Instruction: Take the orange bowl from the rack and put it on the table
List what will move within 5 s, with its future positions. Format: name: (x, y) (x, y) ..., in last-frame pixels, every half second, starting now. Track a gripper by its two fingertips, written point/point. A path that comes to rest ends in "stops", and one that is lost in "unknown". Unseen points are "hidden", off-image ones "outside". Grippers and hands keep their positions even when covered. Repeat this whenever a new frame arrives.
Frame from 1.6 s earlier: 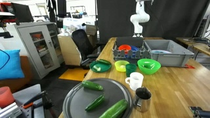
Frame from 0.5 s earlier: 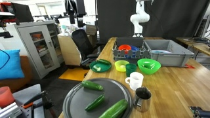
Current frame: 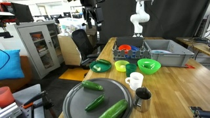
gripper: (99, 31)/(90, 29) (100, 31)/(91, 29) (105, 27)/(96, 25) (113, 29)/(103, 28) (114, 35)/(105, 35) (114, 34)/(105, 34) (117, 34)/(107, 35) (121, 40)/(112, 40) (123, 46)/(114, 46) (124, 50)/(116, 49) (124, 50)/(118, 50)

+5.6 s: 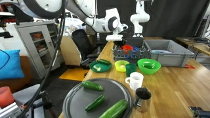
orange bowl: (127, 49) (128, 43) (125, 37) (122, 31) (118, 43) (114, 56) (114, 64) (116, 66) (114, 68) (112, 69) (110, 71)
gripper: (122, 49)/(121, 49) (123, 43)/(122, 43) (124, 32)/(123, 32) (120, 31)/(119, 31) (104, 42)/(104, 42) (106, 57)/(106, 57) (115, 61)/(115, 60) (115, 64)/(114, 63) (113, 65)/(113, 65) (109, 67)/(109, 66) (109, 68)/(108, 67)

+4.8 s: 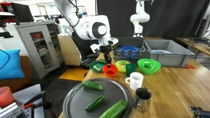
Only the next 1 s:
gripper: (109, 68)/(108, 67) (109, 66)/(107, 64) (107, 54)/(104, 51)

